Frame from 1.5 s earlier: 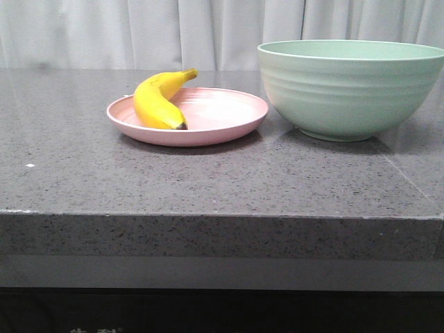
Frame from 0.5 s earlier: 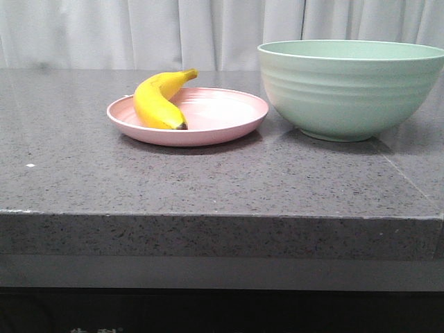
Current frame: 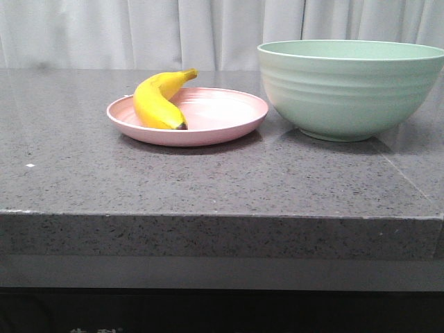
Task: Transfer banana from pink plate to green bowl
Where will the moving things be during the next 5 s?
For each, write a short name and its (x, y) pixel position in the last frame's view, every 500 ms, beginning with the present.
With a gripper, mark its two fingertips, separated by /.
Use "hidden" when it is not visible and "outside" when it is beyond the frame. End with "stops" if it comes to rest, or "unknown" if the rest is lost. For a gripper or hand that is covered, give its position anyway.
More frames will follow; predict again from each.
yellow banana: (158, 99) (158, 99) (158, 99) (158, 99) (158, 99) (158, 99) (158, 99) (165, 100) (169, 101) (202, 88) (195, 33)
robot's left gripper: outside outside outside outside (11, 11)/outside (138, 89)/(191, 88) (129, 95)/(182, 97) (138, 108)/(189, 110) (141, 118)/(190, 120) (155, 118)/(178, 119) (149, 74)/(172, 74)

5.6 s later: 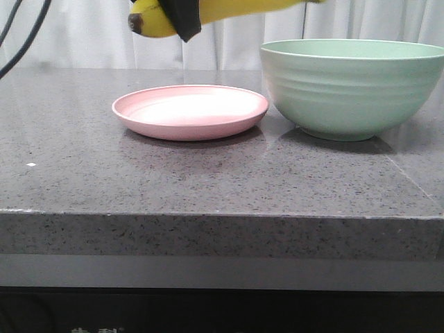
yellow banana: (219, 6) (236, 13) (237, 2) (237, 1) hidden hidden hidden hidden (391, 54) (381, 53) (381, 51)
robot's left gripper: (150, 18)/(170, 24) (158, 29)/(172, 36) (155, 9)/(169, 15) (155, 9)/(169, 15) (151, 3)/(184, 15) outside outside outside outside outside outside
robot's right gripper: outside outside (289, 6)/outside (293, 4)/outside (293, 5)/outside outside outside (433, 19)/outside outside outside outside

